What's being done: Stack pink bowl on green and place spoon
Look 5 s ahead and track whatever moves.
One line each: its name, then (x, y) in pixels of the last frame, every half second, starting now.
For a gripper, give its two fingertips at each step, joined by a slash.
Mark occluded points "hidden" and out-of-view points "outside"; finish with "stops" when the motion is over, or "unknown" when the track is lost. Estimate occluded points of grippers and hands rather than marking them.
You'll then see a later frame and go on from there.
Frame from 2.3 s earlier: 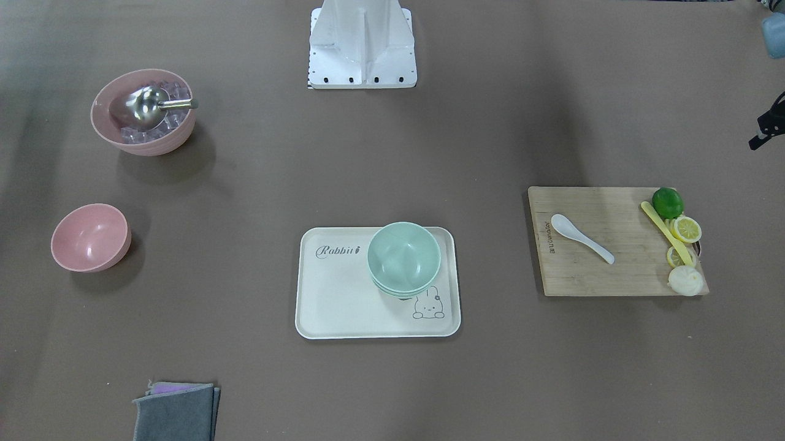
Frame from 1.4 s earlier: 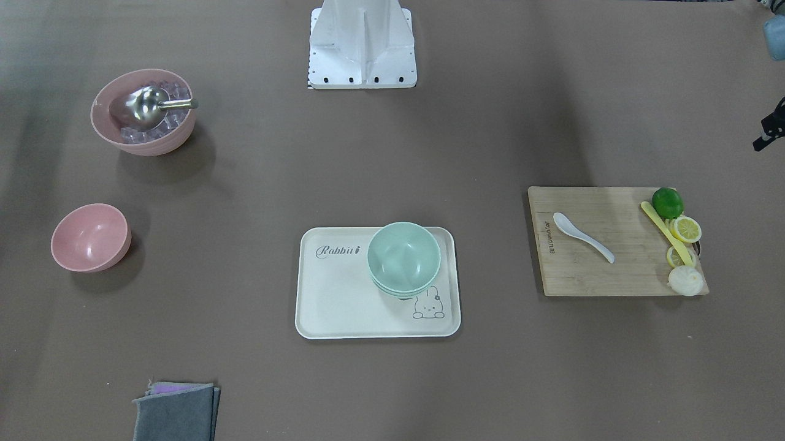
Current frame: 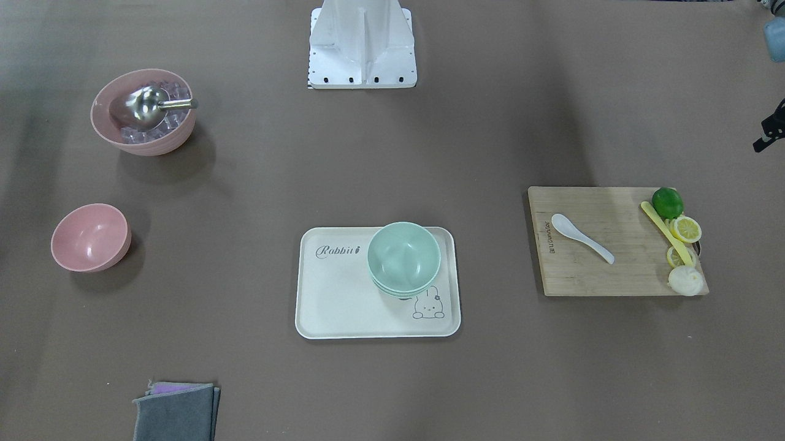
small pink bowl: (91, 238) (91, 238) (91, 238) (91, 238) (91, 238) (137, 239) (213, 240) (288, 242) (345, 243) (391, 244) (415, 246)
robot's left gripper: outside/(753, 151) outside/(752, 152) outside/(752, 156) outside/(752, 158) outside/(753, 164) outside/(754, 170) (768, 197)/(732, 196) (697, 209)/(667, 219) (643, 206)/(612, 221) (622, 210)/(594, 229) (609, 213)/(585, 234)
robot's right gripper: outside outside (15, 205)/outside (69, 232)/(22, 241) (81, 243)/(37, 250) (68, 243)/(59, 245) (100, 246)/(99, 246) (229, 251)/(227, 251) (346, 235)/(344, 235) (385, 238)/(383, 237) (378, 239)/(377, 239)

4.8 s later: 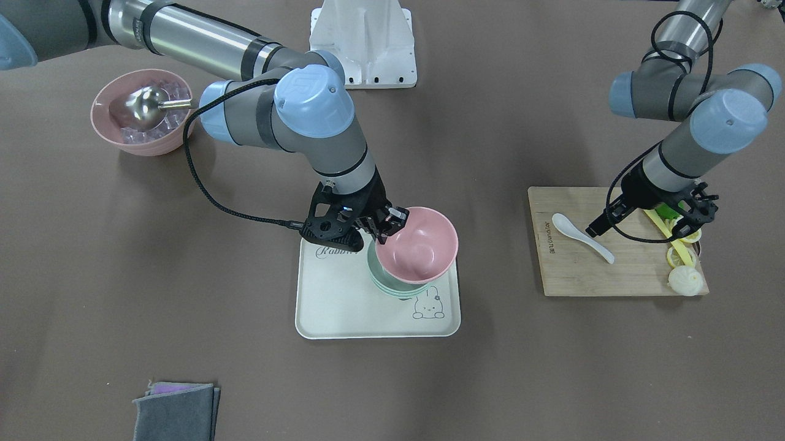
small pink bowl: (417, 245) (412, 248) (406, 252) stops
white spoon: (580, 238) (581, 237) (581, 236) (552, 237) (499, 239) (447, 241) (414, 241) (416, 255) (419, 264) stops
robot's left gripper: (613, 210)/(587, 231) (601, 222)/(578, 243) (594, 230)/(575, 248) (581, 237)/(577, 241) (534, 241)/(529, 245) (451, 247)/(445, 251) (419, 247)/(413, 251) (415, 247)/(408, 250) (450, 244)/(418, 255) (610, 214)/(564, 214) (783, 193)/(730, 184)
robot's right gripper: (382, 240)/(380, 239) (376, 241)/(375, 240) (374, 246)/(355, 241) (355, 246)/(310, 235) (269, 251)/(225, 242) (172, 253)/(127, 248) (88, 244)/(39, 243) (8, 231)/outside outside outside outside

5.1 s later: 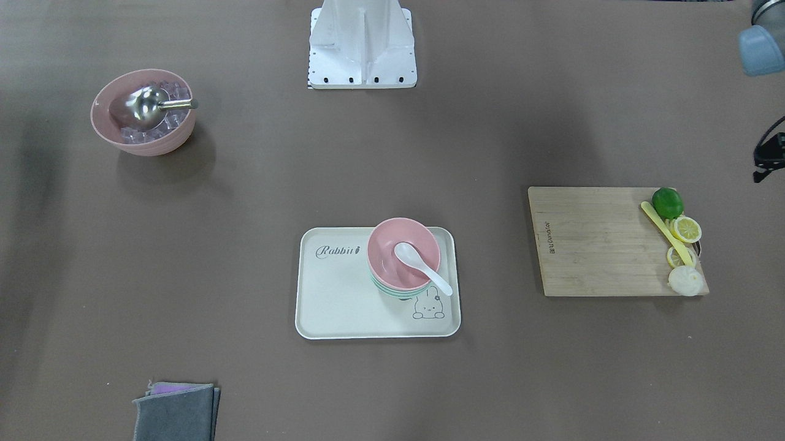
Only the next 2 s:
robot's left gripper: outside/(746, 182) outside outside/(768, 166) stops

